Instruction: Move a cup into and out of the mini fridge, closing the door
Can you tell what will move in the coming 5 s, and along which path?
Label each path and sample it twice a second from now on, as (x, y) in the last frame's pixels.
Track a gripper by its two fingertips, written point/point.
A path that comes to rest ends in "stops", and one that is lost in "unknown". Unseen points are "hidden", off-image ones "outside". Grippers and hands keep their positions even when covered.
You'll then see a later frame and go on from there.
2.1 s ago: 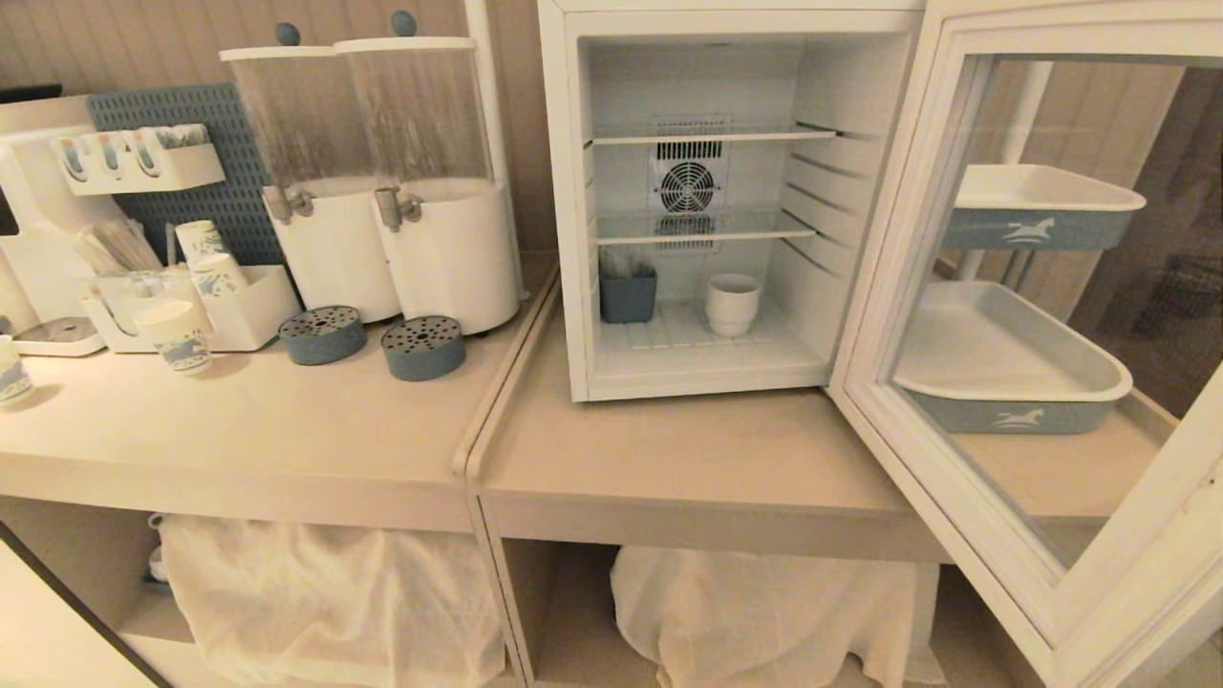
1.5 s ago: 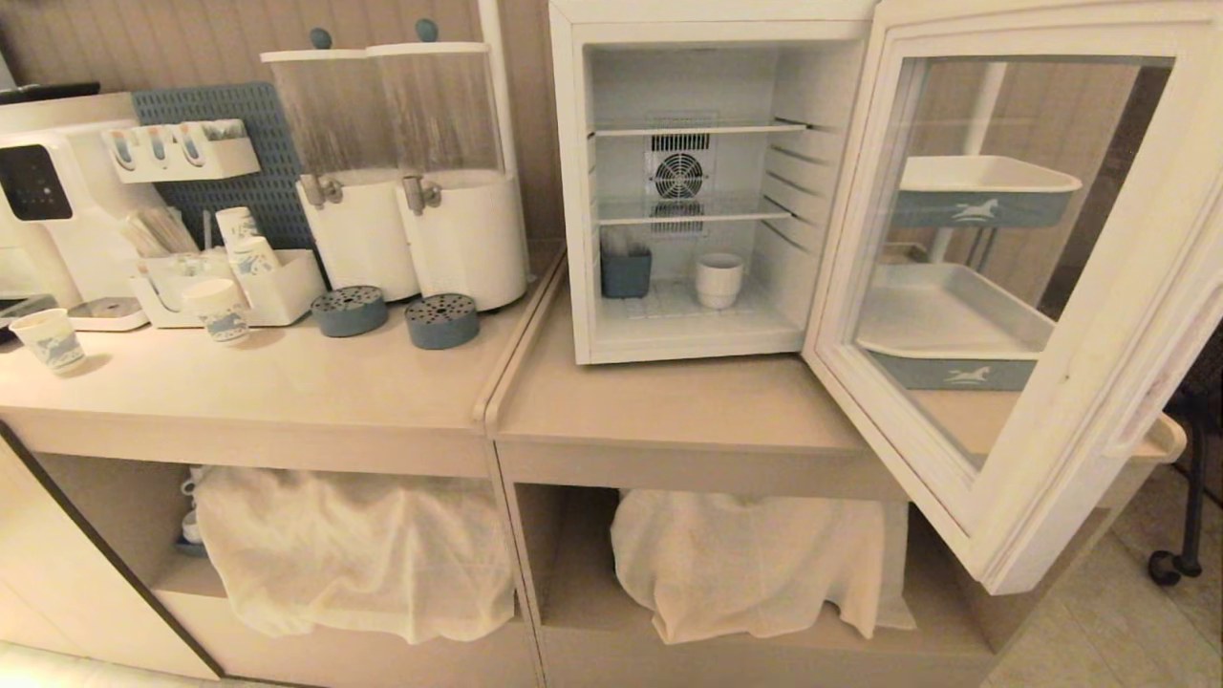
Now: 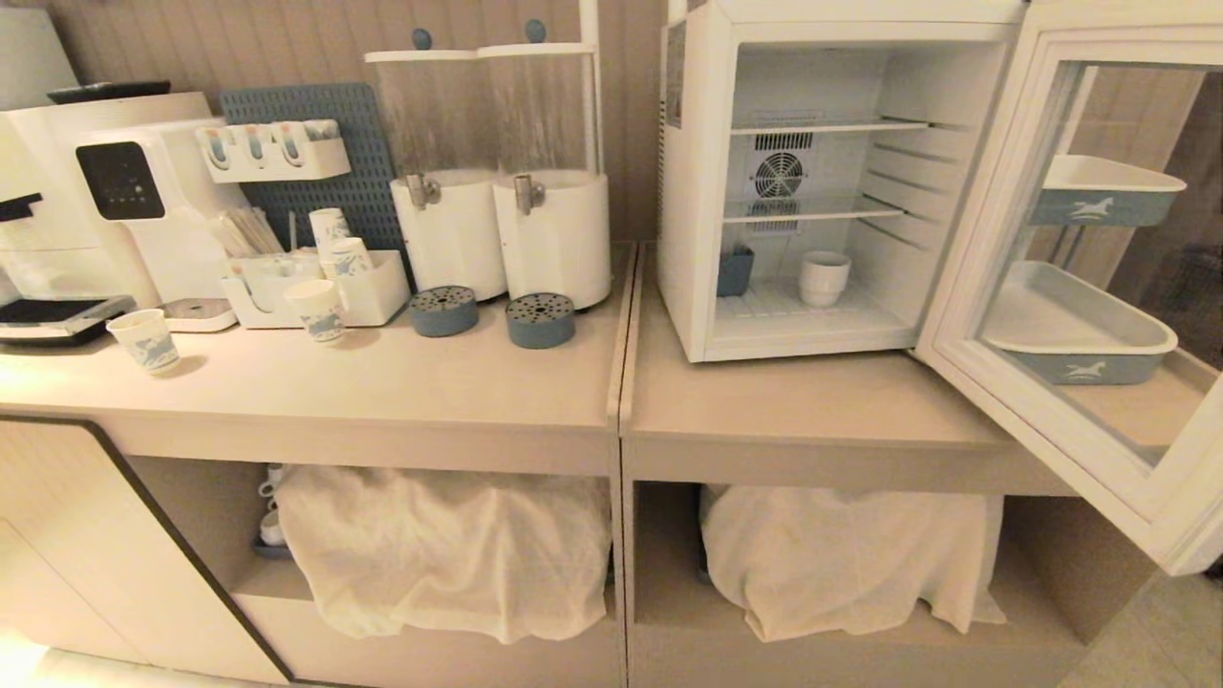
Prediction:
white ceramic mug: (824, 277) (855, 277) (873, 285) (906, 312) (923, 324) (935, 333) (946, 340) stops
robot's right gripper: outside outside outside outside outside outside outside outside (1195, 312)/(1198, 312) (992, 347)/(995, 347) (940, 368)/(942, 367)

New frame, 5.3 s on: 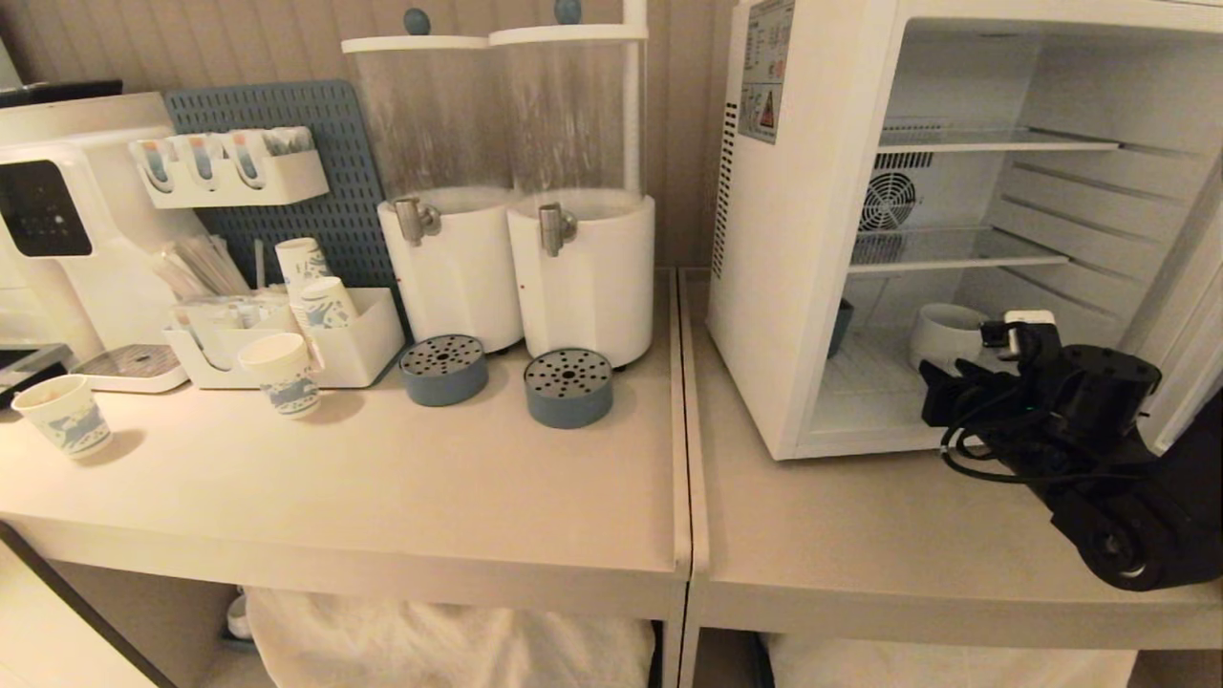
robot's right gripper: (927, 375)/(961, 375) (910, 372)/(978, 371) (893, 364)/(971, 363) (886, 356)/(966, 355) (883, 349)/(963, 348) (889, 349)/(970, 349) (887, 344)/(968, 343) (883, 335)/(962, 334) (884, 336)/(954, 336) (891, 337)/(950, 336) (903, 340)/(964, 339)

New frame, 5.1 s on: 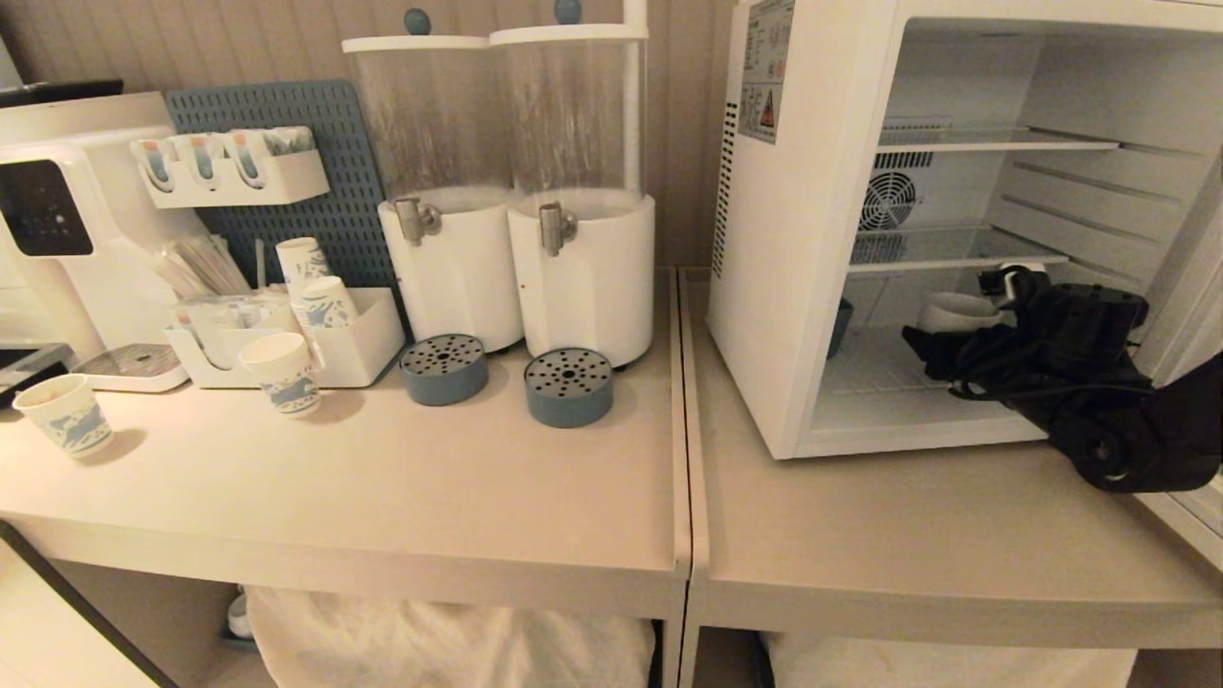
white ceramic mug: (957, 331) (1011, 323) hidden hidden hidden hidden hidden hidden hidden hidden hidden
robot's right gripper: (910, 340)/(973, 339) (951, 333)/(1023, 333) (1014, 344)/(1100, 344) (1145, 369)/outside outside outside outside outside stops

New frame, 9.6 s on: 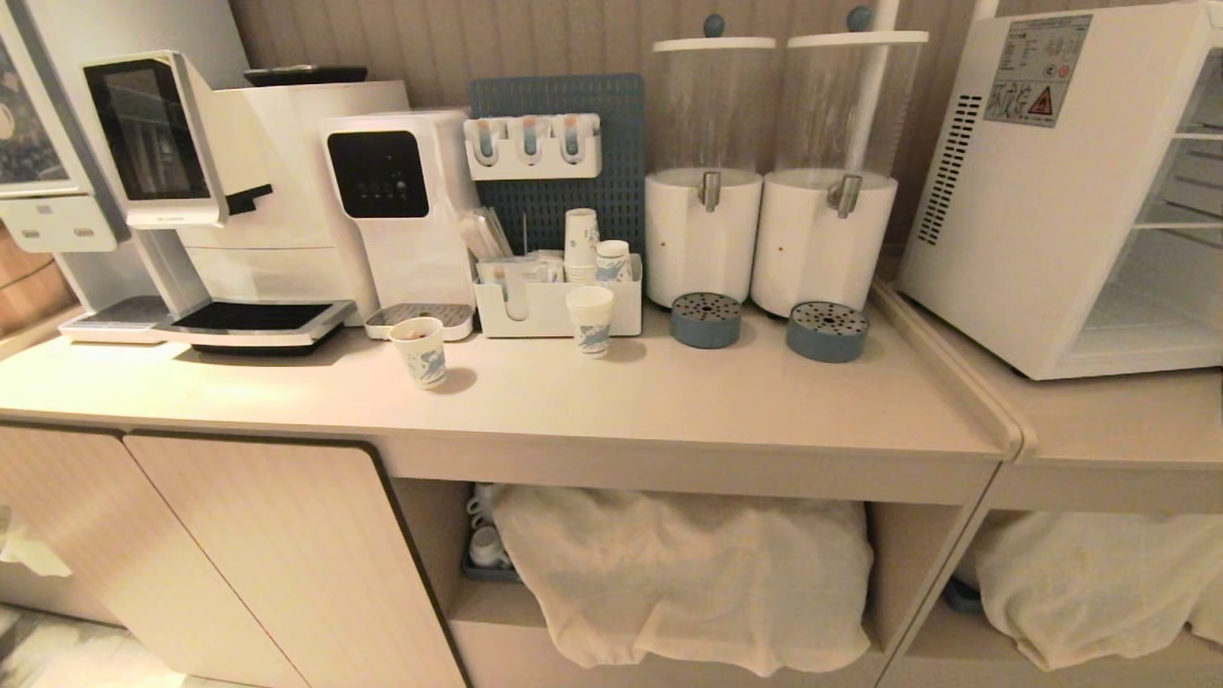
white ceramic mug: hidden hidden hidden hidden hidden hidden (1215, 279) (1094, 312) (945, 323) (864, 345) (837, 367)
robot's right gripper: outside outside outside outside outside outside (1216, 326)/outside (1037, 345)/(1039, 328) (887, 340)/(924, 327) (819, 365)/(856, 351) (803, 392)/(844, 380)

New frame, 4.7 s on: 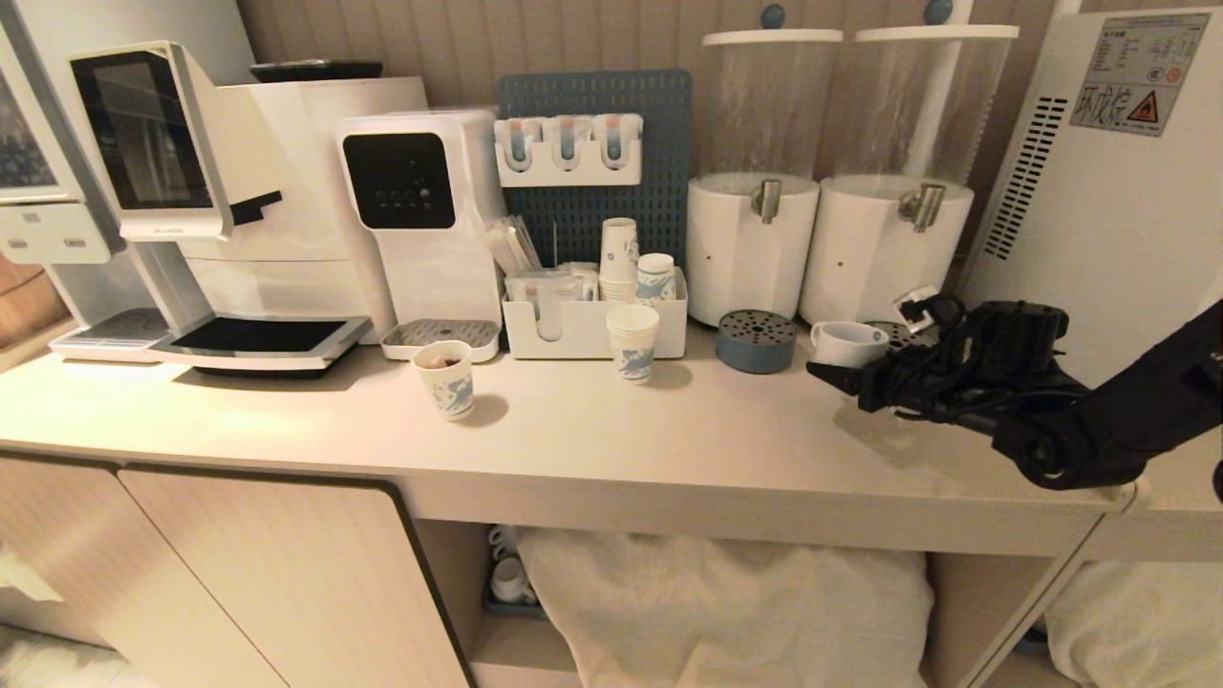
white ceramic mug: (845, 355) (833, 373) (832, 378) (840, 371) (847, 371) (850, 380) (852, 392) (829, 369) (827, 353) (829, 354) (831, 363)
robot's right gripper: (813, 373)/(852, 359) (800, 402)/(842, 389) (801, 420)/(843, 406) (811, 419)/(856, 408) (808, 430)/(858, 417) (807, 433)/(858, 421) (829, 441)/(866, 433) (849, 435)/(881, 428) (855, 435)/(857, 435) (854, 446)/(856, 446) (869, 453)/(871, 453)

